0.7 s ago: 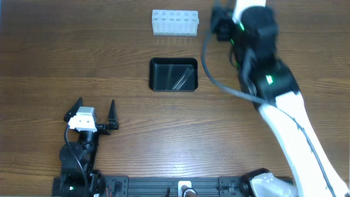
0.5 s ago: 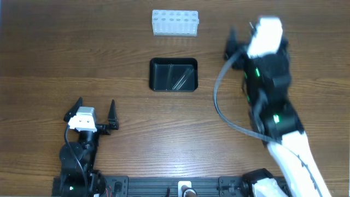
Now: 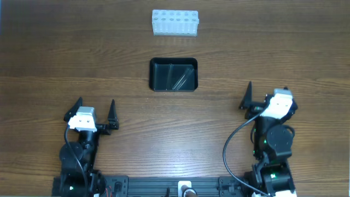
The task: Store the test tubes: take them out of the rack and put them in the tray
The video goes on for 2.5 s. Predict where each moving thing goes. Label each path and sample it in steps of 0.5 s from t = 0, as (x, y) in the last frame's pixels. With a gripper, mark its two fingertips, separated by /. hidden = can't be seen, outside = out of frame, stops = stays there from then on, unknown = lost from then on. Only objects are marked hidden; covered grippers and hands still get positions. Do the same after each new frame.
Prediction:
robot's right gripper: (252, 83)/(284, 88) (248, 94)/(278, 98) (252, 97)/(283, 102) stops

